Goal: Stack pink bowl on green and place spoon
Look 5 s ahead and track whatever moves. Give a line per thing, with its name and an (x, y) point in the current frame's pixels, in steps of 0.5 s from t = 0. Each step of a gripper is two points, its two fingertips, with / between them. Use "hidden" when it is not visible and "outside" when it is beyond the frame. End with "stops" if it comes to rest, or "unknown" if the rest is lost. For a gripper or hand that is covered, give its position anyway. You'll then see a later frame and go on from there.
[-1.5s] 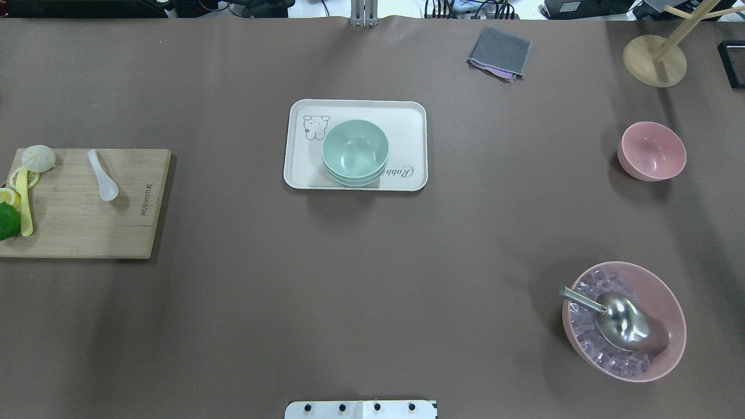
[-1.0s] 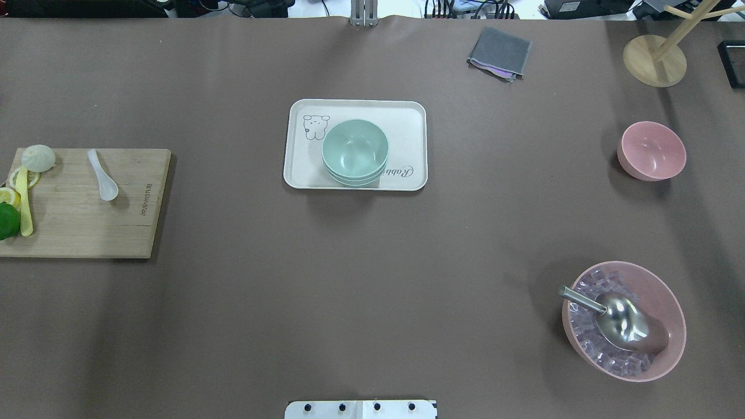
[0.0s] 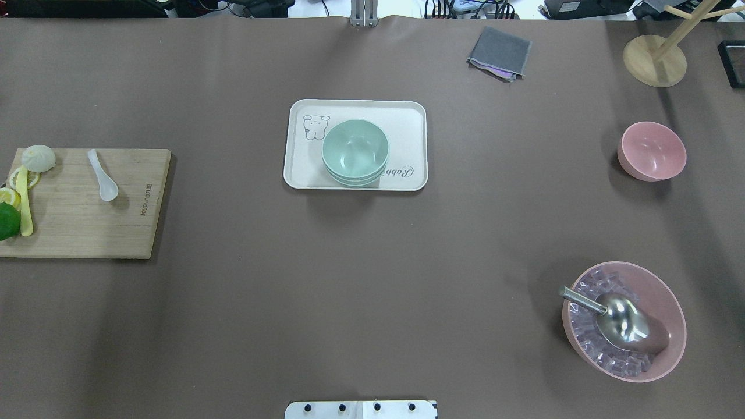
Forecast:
small pink bowl: (652, 151) (652, 151) (652, 151) (652, 151) (652, 151) (630, 147) (534, 130) (439, 112) (369, 143) (349, 156) (351, 153)
white ceramic spoon: (104, 177) (104, 177) (104, 177) (104, 177) (104, 177) (104, 177) (104, 177) (104, 177) (104, 177) (106, 178) (125, 167)
robot's left gripper: outside outside outside outside outside outside (14, 187)/(58, 174) (58, 174)/(91, 164) (88, 178)/(117, 168) (100, 178)/(117, 172) (119, 167)/(122, 166)
robot's right gripper: outside outside outside (685, 140)/(723, 143) (662, 156)/(697, 159) (665, 161)/(673, 162) (601, 116)/(603, 116) (471, 114)/(473, 115) (397, 162)/(399, 163) (381, 170)/(384, 170) (383, 168)/(385, 169)

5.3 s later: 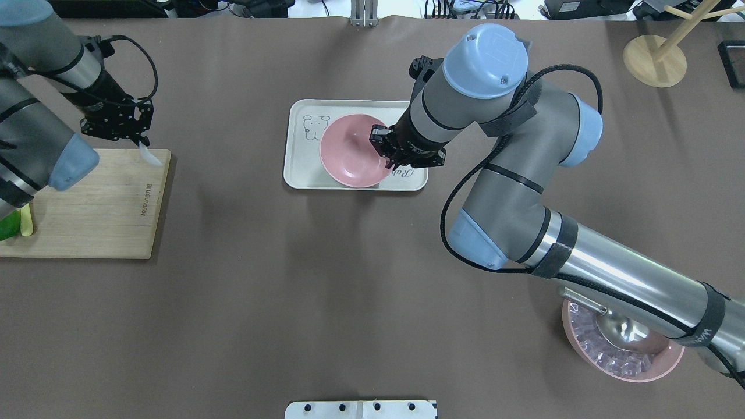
white ceramic spoon: (147, 149) (195, 152) (244, 155) (294, 156) (335, 143) (353, 141) (346, 144) stops
robot's left gripper: (143, 146)/(147, 145) (186, 139)/(189, 138) (230, 147)/(232, 146) (287, 153)/(290, 152) (329, 139)/(332, 137) (345, 133)/(348, 131) (332, 140)/(360, 118) (254, 149)/(292, 130) (105, 155)/(146, 152) outside outside
robot's right gripper: (389, 164)/(391, 165) (388, 152)/(390, 153) (377, 145)/(387, 148) (395, 113)/(432, 128) (516, 86)/(555, 104) (546, 84)/(584, 101) (554, 82)/(592, 100) (593, 82)/(630, 97) (678, 102)/(715, 106) outside outside

